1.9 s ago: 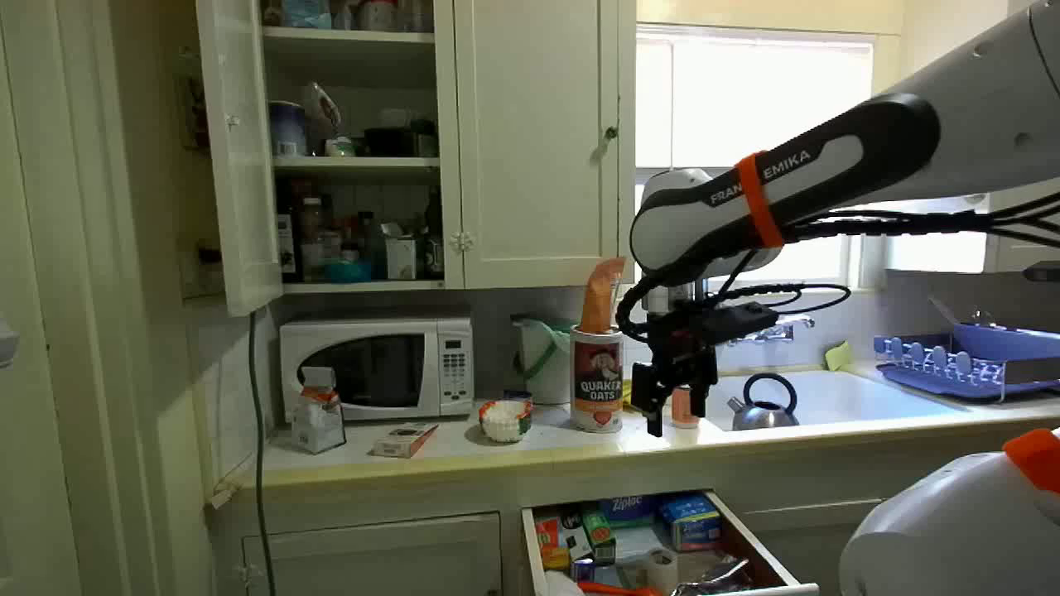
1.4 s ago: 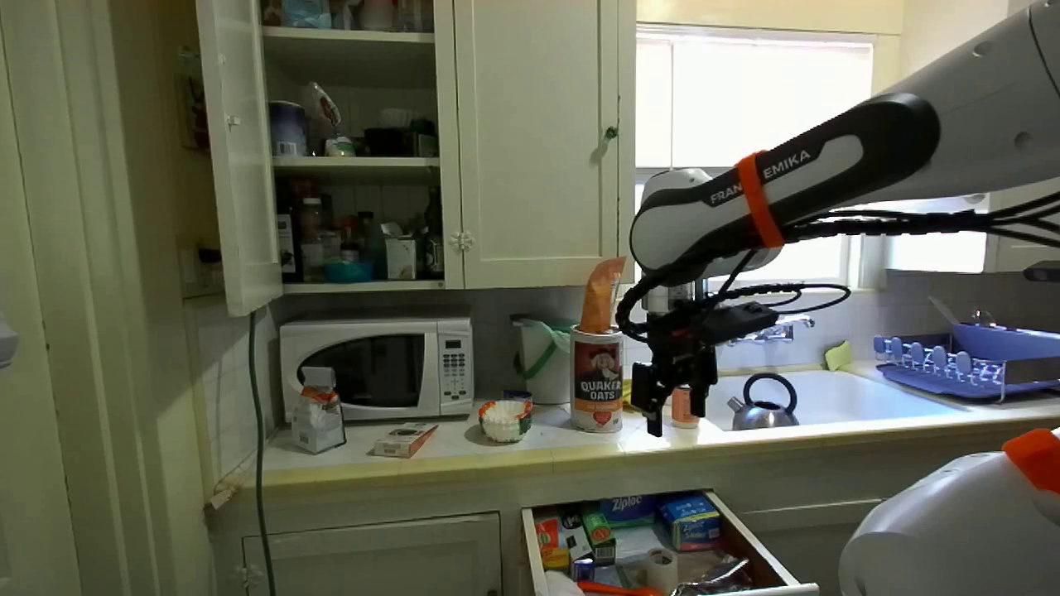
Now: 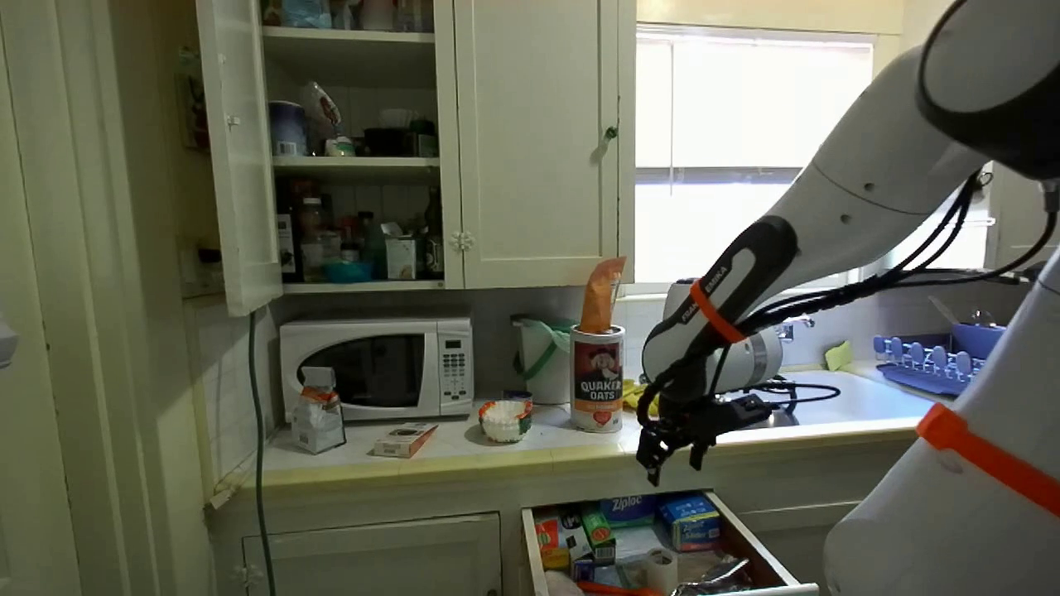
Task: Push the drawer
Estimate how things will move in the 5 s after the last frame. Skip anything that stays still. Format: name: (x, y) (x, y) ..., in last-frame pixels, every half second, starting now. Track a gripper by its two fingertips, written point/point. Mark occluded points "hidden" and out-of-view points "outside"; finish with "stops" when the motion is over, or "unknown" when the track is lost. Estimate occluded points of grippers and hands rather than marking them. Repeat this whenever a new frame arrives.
gripper: (692, 466)/(654, 482) (709, 530)/(671, 547) (707, 530)/(669, 546) (702, 527)/(663, 541) (682, 533)/(651, 541) (665, 543)/(641, 548) (660, 561)/(645, 564) stops

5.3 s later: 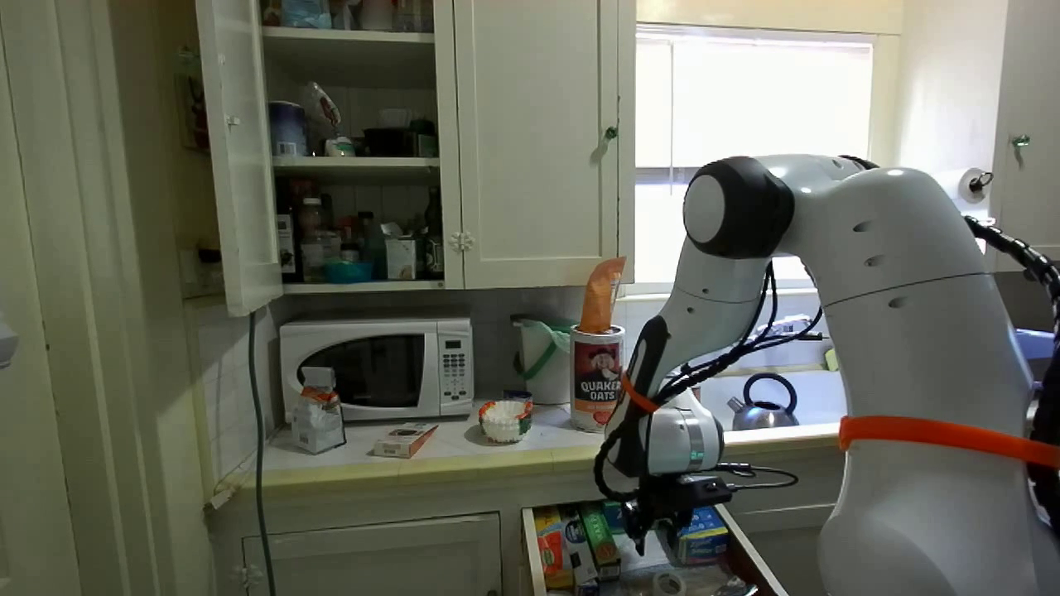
gripper: (670, 547)/(642, 554) (669, 526)/(628, 534) (669, 524)/(625, 529) (671, 537)/(623, 542) (670, 551)/(621, 558) (667, 551)/(618, 558) (644, 559)/(592, 567) (627, 591)/outside outside outside outside

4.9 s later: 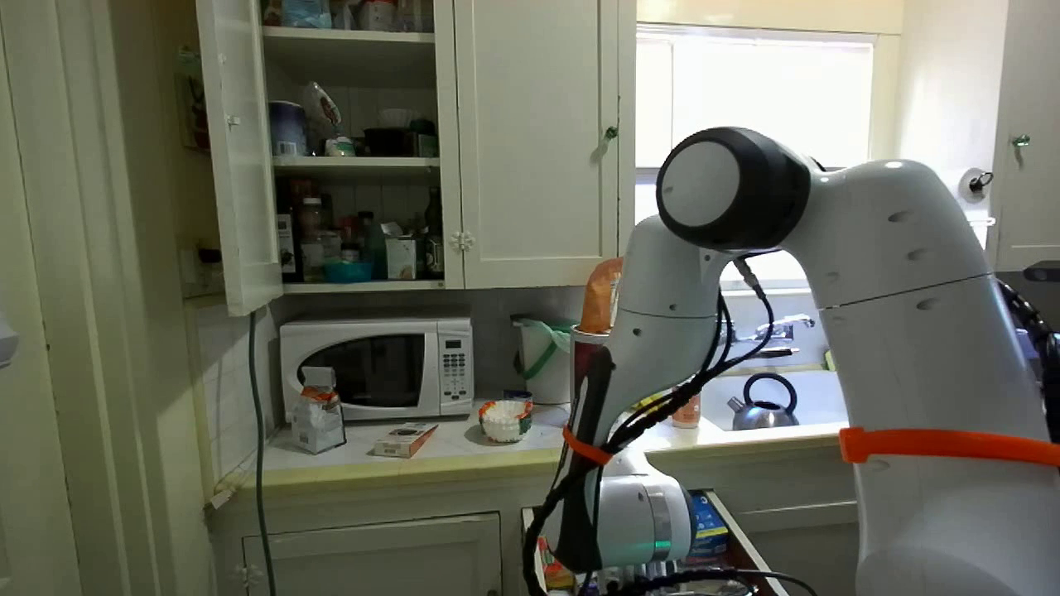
gripper: outside outside outside outside outside outside outside outside (719, 574)/(718, 574) (705, 569)/(705, 570) (718, 576)/(688, 576)

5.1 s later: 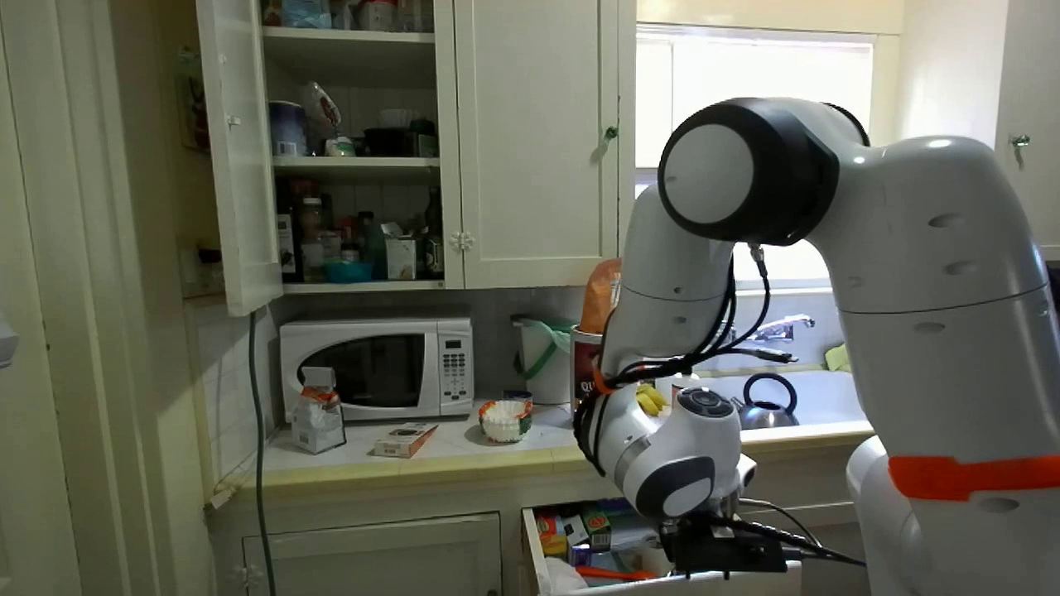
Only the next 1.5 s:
gripper: (721, 576)/(687, 576) (734, 574)/(679, 572) (712, 579)/(658, 578) outside

